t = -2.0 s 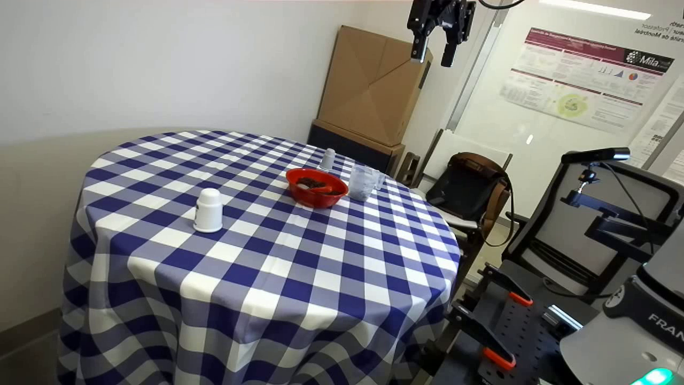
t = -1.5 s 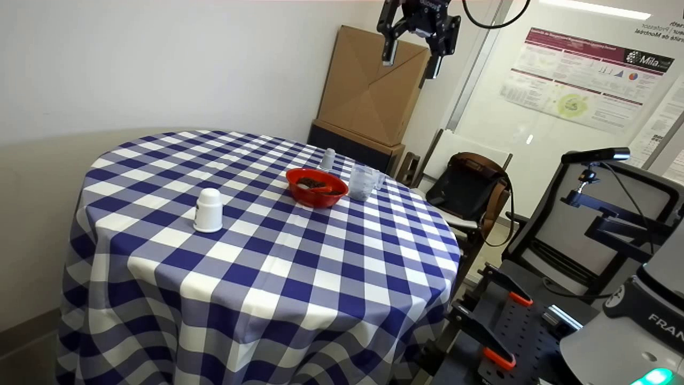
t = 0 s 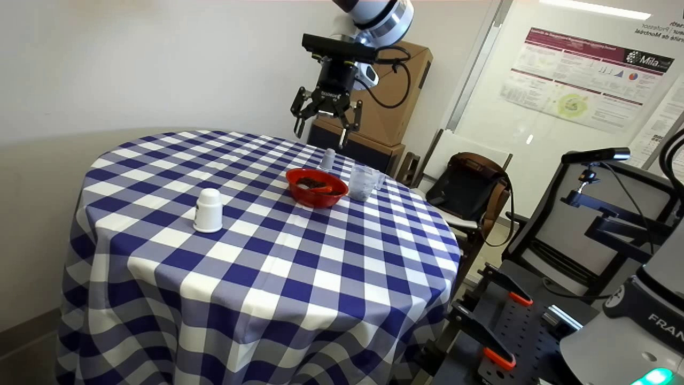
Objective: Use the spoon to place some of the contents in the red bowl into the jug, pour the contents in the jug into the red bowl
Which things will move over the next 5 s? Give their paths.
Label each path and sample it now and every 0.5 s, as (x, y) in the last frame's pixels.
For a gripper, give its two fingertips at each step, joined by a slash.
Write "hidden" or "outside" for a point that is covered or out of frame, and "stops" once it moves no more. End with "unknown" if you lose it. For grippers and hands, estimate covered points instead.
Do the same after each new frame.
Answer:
red-handled spoon: (314, 189) (314, 189) (314, 189) (314, 189) (314, 189) (314, 188) (315, 185) (325, 181) (327, 184) (329, 187) (330, 189)
gripper: (340, 148)/(301, 139) (342, 174)/(302, 170) (345, 183)/(305, 181) (340, 193)/(304, 192) (326, 199)/(312, 198) (323, 198)/(314, 198) (324, 194)/(316, 194) (337, 188)/(328, 188) (352, 192)/(344, 194) (351, 201)/(343, 204) (344, 197)/(336, 200)

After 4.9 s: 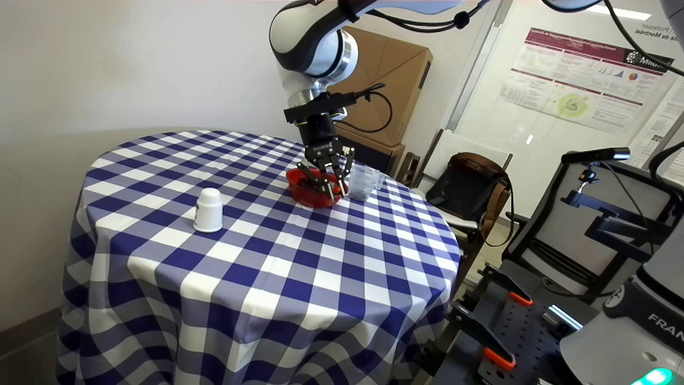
red-handled spoon: (330, 189) (328, 187) (326, 189) (309, 187) (291, 181) (282, 178) (278, 177) (278, 176) (281, 172) (283, 162) (285, 152)
red bowl: (316, 188) (316, 188) (317, 189) (317, 190) (305, 187) (295, 181) (290, 180) stops
gripper: (345, 198)/(337, 201) (340, 194)/(332, 196) (341, 200)/(333, 203) (321, 196)/(312, 198) (297, 191)/(288, 191) (285, 187)/(277, 186) (280, 186)/(272, 184) (279, 187)/(271, 185) (282, 182)/(274, 180) (285, 175)/(276, 172) (287, 165)/(278, 162)

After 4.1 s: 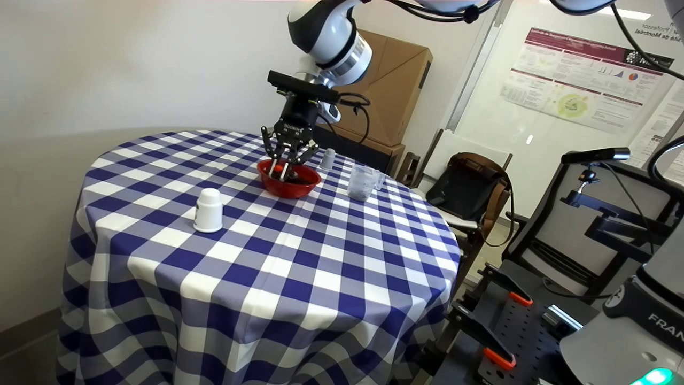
red-handled spoon: (281, 171) (283, 161) (285, 151) (298, 145) (310, 142) (323, 141) (337, 141) (353, 143) (361, 150) stops
gripper: (283, 182)/(274, 179) (285, 174)/(276, 171) (288, 163)/(279, 160) (299, 155)/(290, 151) (312, 152)/(304, 148) (324, 150)/(317, 146) (336, 150)/(329, 146) (350, 150)/(343, 146) (358, 157)/(351, 153) stops

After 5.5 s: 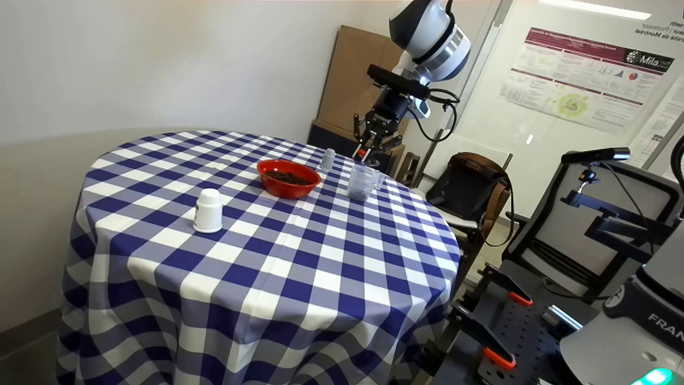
red-handled spoon: (364, 158) (363, 162) (362, 165) (363, 167) (366, 169) (369, 170) (372, 169) (361, 153) (329, 135) (314, 136) (305, 148)
gripper: (362, 165)/(356, 161) (362, 169)/(355, 166) (362, 171)/(355, 169) (364, 172)/(357, 170) (371, 175)/(363, 174) (376, 176)/(369, 175) (382, 173)/(375, 173) (369, 159)/(361, 159) (336, 140)/(327, 139) (323, 144)/(314, 143) (315, 157)/(306, 157)

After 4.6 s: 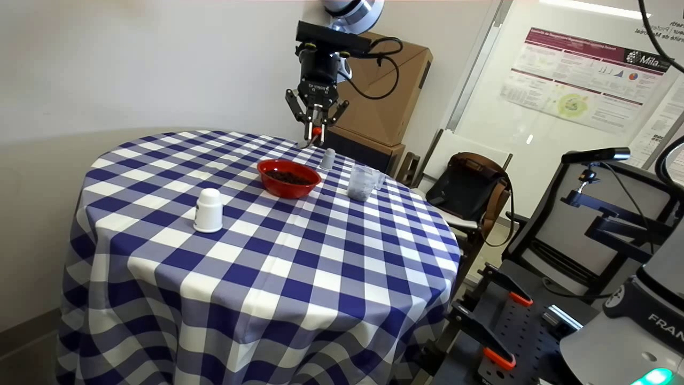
red-handled spoon: (311, 137) (304, 151) (297, 165) (297, 173) (292, 179) stops
gripper: (322, 146)/(313, 145) (313, 161)/(304, 160) (308, 172)/(299, 172) (312, 178)/(300, 177) (320, 171)/(286, 169) (334, 143)/(300, 140) (361, 109)/(334, 106) (391, 102)/(378, 102) (402, 105)/(400, 101) (404, 106)/(405, 101) (398, 104)/(409, 100)

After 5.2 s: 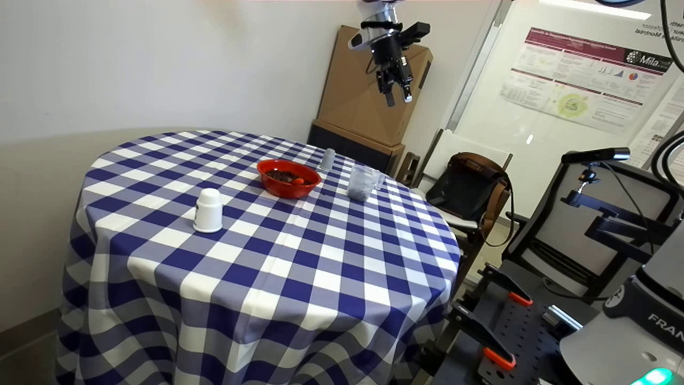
gripper: (394, 106)/(409, 102) (381, 117)/(399, 117) (379, 133)/(398, 134) (385, 150)/(407, 153) (382, 157)/(405, 161) (379, 158)/(401, 163) (372, 164)/(395, 169) (371, 164)/(393, 170) (370, 172)/(392, 177) (375, 177)/(385, 180) (376, 177)/(382, 179)

